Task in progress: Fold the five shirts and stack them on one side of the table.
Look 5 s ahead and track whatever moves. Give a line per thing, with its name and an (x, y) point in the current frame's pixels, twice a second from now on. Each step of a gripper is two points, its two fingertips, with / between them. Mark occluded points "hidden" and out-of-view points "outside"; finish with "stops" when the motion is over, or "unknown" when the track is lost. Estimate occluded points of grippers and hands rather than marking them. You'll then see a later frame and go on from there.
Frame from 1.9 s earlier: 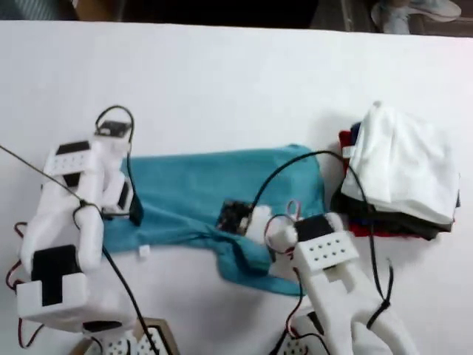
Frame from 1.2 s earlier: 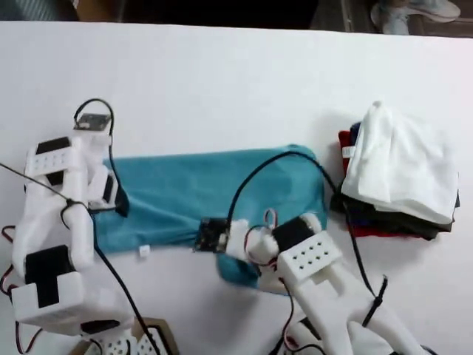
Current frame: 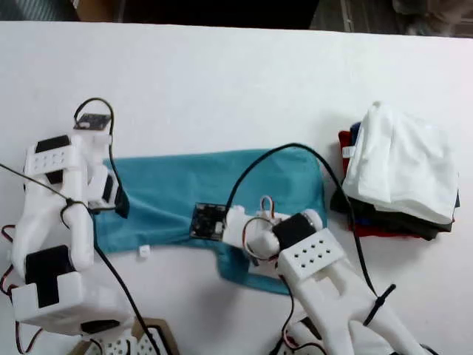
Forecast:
teal shirt: (223, 209) (223, 209) (223, 209) (223, 209) (220, 208) (217, 207) (213, 205) (211, 203) stops
left gripper: (126, 218)/(116, 217) (126, 218)/(116, 217) (124, 220)/(115, 217) (121, 204)/(114, 203) (112, 192)/(106, 191) (103, 180)/(98, 179) (106, 161)/(102, 161) (110, 158)/(98, 158) (115, 191)/(90, 192) (122, 228)/(91, 228) (103, 228)/(88, 227)
right gripper: (252, 257)/(256, 246) (239, 269)/(240, 258) (248, 266)/(251, 256) stops

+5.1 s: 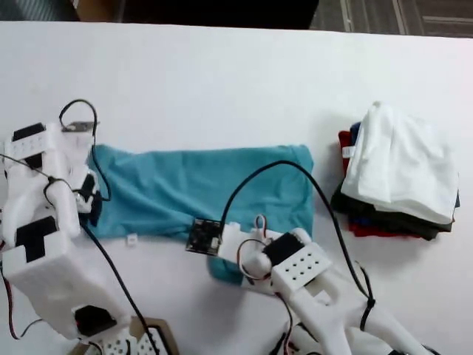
left gripper: (95, 226)/(87, 225) (101, 234)/(92, 233) (88, 225)/(83, 224) (86, 209)/(78, 208) (99, 212)/(85, 211) (93, 189)/(77, 189) (112, 212)/(93, 211) (113, 219)/(93, 218) (113, 227)/(93, 224) (105, 226)/(86, 223) (90, 192)/(72, 192)
right gripper: (249, 266)/(252, 256) (249, 266)/(252, 256) (249, 266)/(252, 256) (249, 266)/(252, 256) (249, 265)/(252, 256) (252, 259)/(256, 249) (269, 229)/(277, 219) (268, 206)/(278, 196) (267, 184)/(279, 172) (271, 166)/(282, 156) (251, 190)/(260, 177)

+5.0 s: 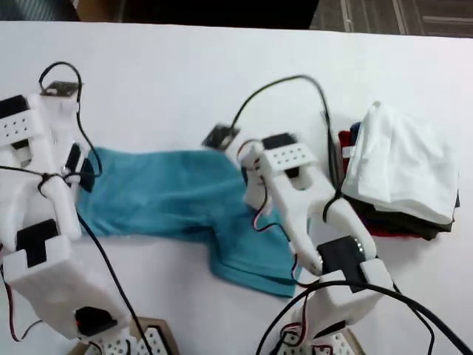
left gripper: (90, 192)/(72, 192) (101, 195)/(83, 195) (100, 191)/(82, 191) (99, 187)/(81, 188) stops
right gripper: (251, 190)/(260, 177) (242, 231)/(247, 215) (238, 241)/(243, 224) (234, 251)/(239, 232) (230, 260)/(235, 241) (227, 258)/(230, 249) (224, 271)/(227, 259) (226, 279)/(229, 262) (221, 275)/(225, 258) (222, 259)/(226, 247) (223, 249)/(225, 243)

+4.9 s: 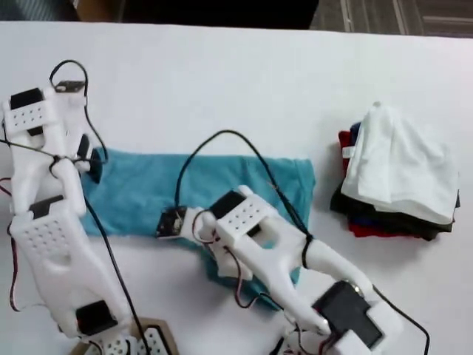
teal shirt: (208, 212) (203, 202) (197, 194) stops
right gripper: (221, 257)/(223, 251) (231, 217)/(232, 212) (212, 185)/(214, 179) (224, 163)/(226, 156) (233, 161)/(236, 149) (221, 204)/(225, 188) (231, 188)/(233, 177) (235, 157)/(237, 151) (226, 157)/(228, 151) (221, 154)/(223, 147) (217, 149)/(220, 142)

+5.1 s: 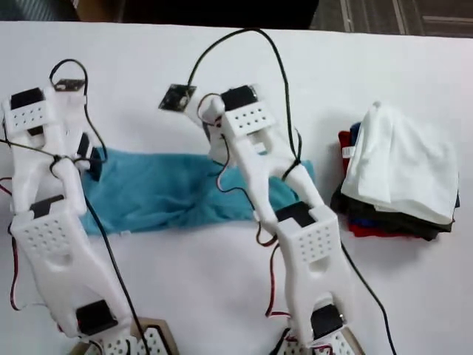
teal shirt: (196, 190) (196, 190) (196, 190) (197, 190) (194, 189) (206, 188) (217, 187) (225, 188) (226, 193) (225, 199) (224, 203)
left gripper: (98, 180)/(81, 182) (93, 167)/(75, 168) (111, 191)/(87, 192) (112, 192)/(101, 191) (98, 189)/(93, 189) (151, 179)/(145, 179) (203, 170)/(198, 168) (246, 179)/(241, 176) (244, 176)/(237, 173) (218, 157)/(206, 154) (195, 144)/(179, 141)
right gripper: (216, 149)/(219, 141) (208, 153)/(214, 140) (236, 144)/(244, 130) (238, 149)/(246, 135) (247, 146)/(256, 132) (300, 175)/(311, 164) (353, 204)/(367, 196) (371, 233)/(386, 227) (360, 237)/(375, 232) (345, 226)/(360, 219) (329, 213)/(344, 205)

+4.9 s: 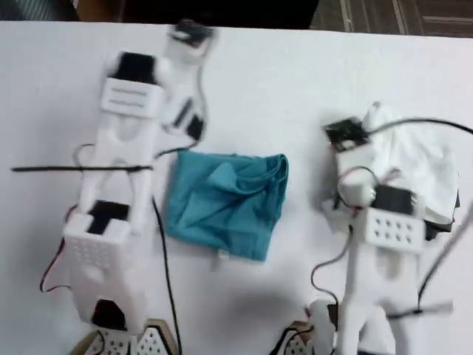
left gripper: (197, 141)/(181, 138) (188, 155)/(172, 152) (180, 168)/(163, 165) (140, 174)/(119, 175) (79, 176)/(52, 183) (67, 175)/(38, 184) stops
right gripper: (334, 217)/(349, 209) (310, 197)/(325, 188) (287, 177)/(301, 167) (253, 172)/(266, 161) (213, 178)/(222, 165) (211, 180)/(215, 173) (219, 205)/(222, 199) (223, 206)/(229, 195) (249, 182)/(259, 170) (269, 166)/(280, 156) (261, 168)/(271, 159)

